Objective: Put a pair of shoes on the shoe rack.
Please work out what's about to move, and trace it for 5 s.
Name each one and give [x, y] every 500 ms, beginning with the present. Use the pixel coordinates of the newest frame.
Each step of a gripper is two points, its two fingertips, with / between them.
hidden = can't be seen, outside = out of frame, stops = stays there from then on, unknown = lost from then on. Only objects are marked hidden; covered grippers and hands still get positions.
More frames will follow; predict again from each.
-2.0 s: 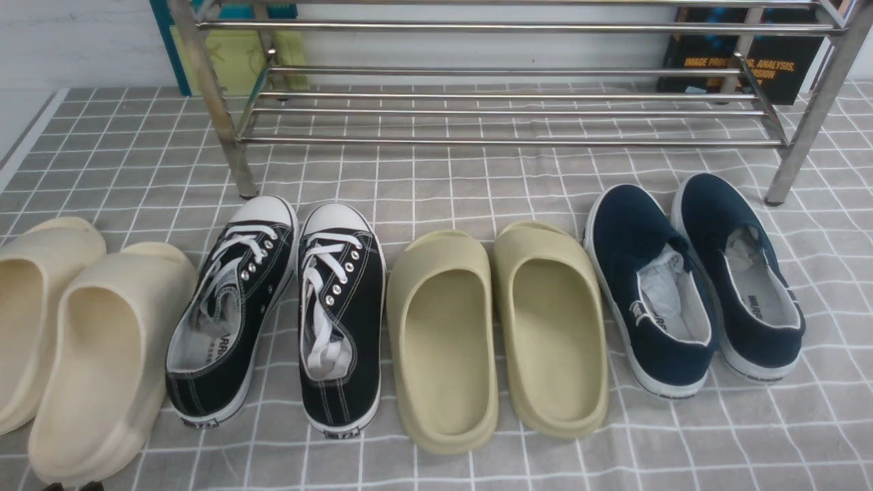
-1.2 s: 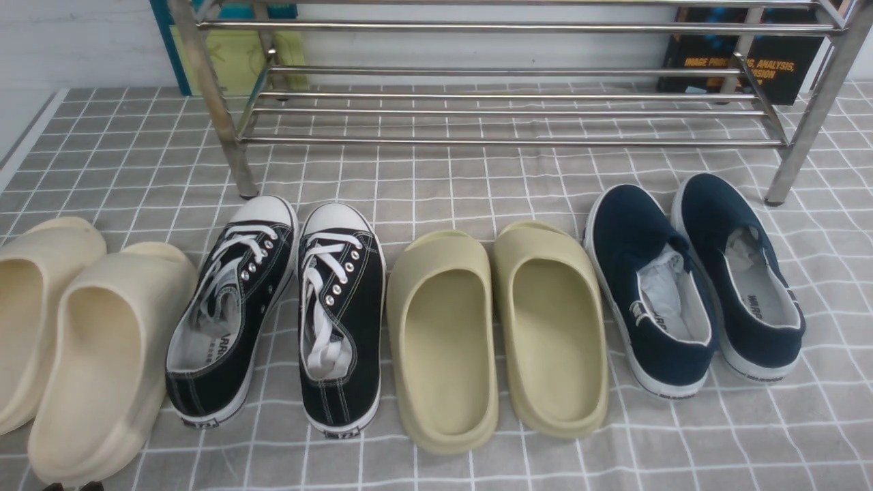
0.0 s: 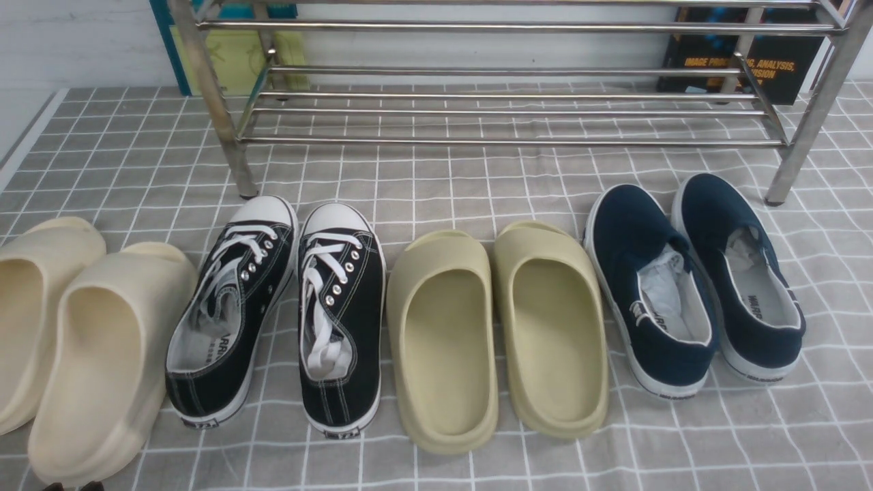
navy slip-on shoe: [651, 289] [651, 289] [651, 289] [651, 285] [652, 265] [651, 176] [627, 109] [613, 99] stops
olive green slipper: [551, 329] [551, 329] [551, 329] [550, 328] [552, 326] [568, 321] stops
robot's right gripper: outside outside [733, 251]/[768, 244] [608, 330]/[664, 307] [629, 292]/[634, 290] [641, 213]/[646, 211] [596, 126]/[600, 124] [584, 104]/[608, 97] [602, 15]/outside [725, 253]/[788, 238] [699, 324]/[746, 312]

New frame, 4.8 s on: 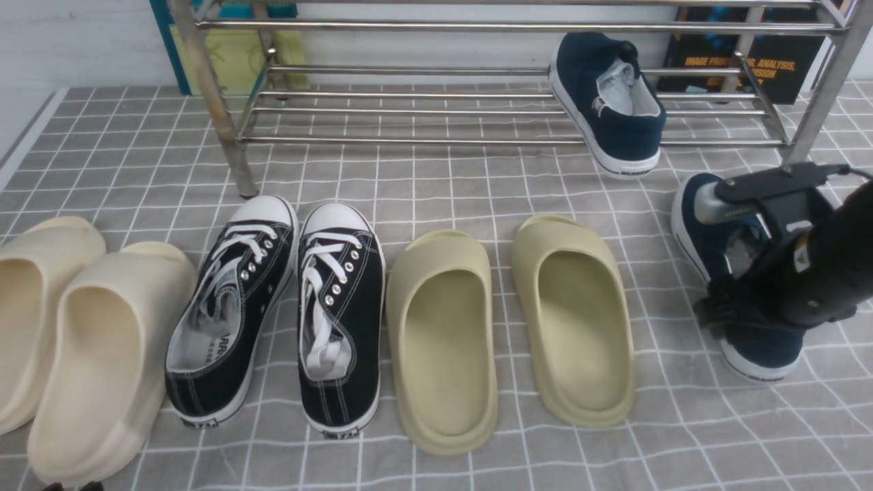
navy slip-on shoe: [738, 274] [733, 273] [764, 188] [723, 138] [690, 98] stops
robot's right gripper: [713, 327]/[772, 312] [710, 316]/[715, 314] [758, 206]/[763, 204] [720, 114]/[724, 112] [682, 114]/[688, 111] [672, 94]/[718, 80] outside outside outside outside outside

